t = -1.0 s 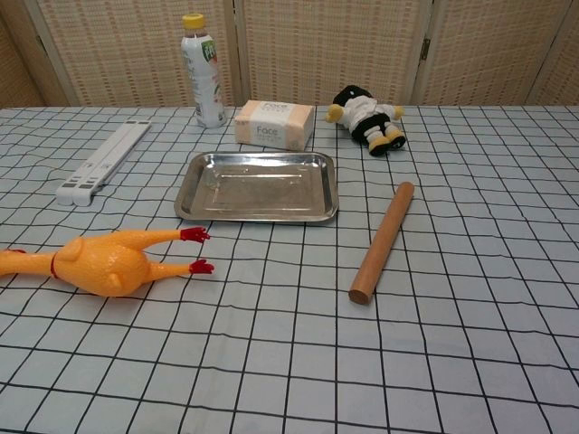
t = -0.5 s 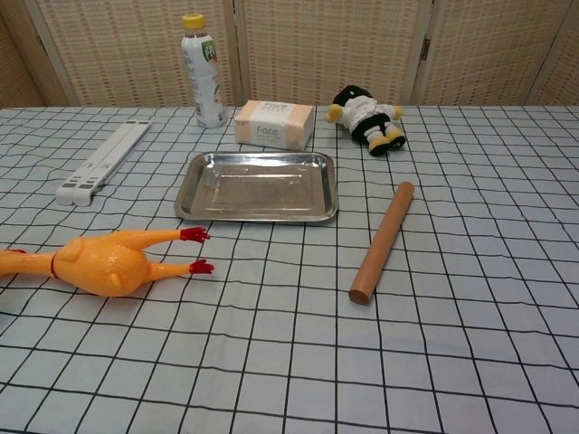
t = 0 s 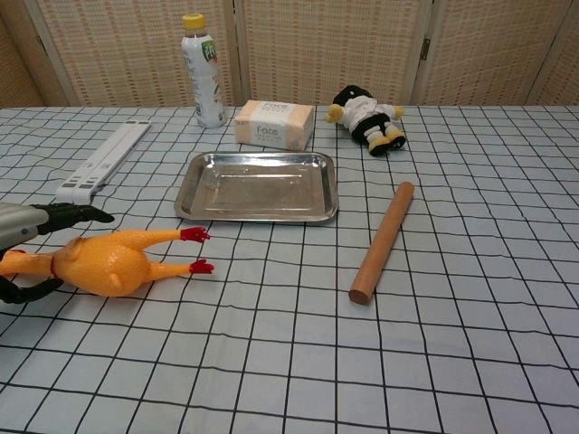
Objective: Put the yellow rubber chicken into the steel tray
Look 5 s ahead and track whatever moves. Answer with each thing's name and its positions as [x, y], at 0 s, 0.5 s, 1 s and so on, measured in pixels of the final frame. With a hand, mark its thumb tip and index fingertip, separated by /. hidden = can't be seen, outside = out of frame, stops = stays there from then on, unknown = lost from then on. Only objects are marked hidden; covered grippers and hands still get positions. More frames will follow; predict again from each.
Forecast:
yellow rubber chicken: [94, 262] [99, 260] [121, 232] [204, 246] [237, 230] [247, 225] [249, 219] [246, 219] [247, 214] [252, 216] [252, 212]
left hand: [62, 281]/[114, 220] [76, 278]/[106, 236] [106, 251]/[128, 206] [180, 267]/[209, 218] [218, 246]/[245, 200] [227, 240]/[254, 197] [229, 235]/[255, 191] [227, 233]/[253, 190] [227, 230]/[253, 186] [234, 233]/[259, 186] [236, 230]/[261, 181]
right hand: outside outside outside [499, 238]/[420, 103] [375, 250]/[318, 148] [315, 258]/[286, 177] [290, 255]/[273, 185] [297, 239]/[277, 183] [312, 256]/[267, 170] [299, 252]/[271, 179] [296, 240]/[277, 175]

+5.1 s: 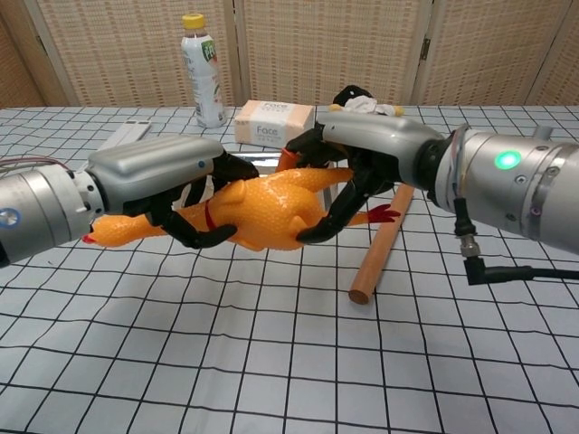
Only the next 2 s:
yellow rubber chicken: [252, 211] [233, 205] [240, 179] [254, 165] [257, 179]
left hand: [236, 229]/[261, 180] [223, 223]/[242, 178] [233, 192]/[248, 154] [245, 176]/[267, 135] [248, 166]/[275, 117]
right hand: [297, 238]/[278, 174] [344, 224]/[288, 118] [475, 172]/[415, 54] [489, 186]/[432, 81] [491, 180]/[439, 76]

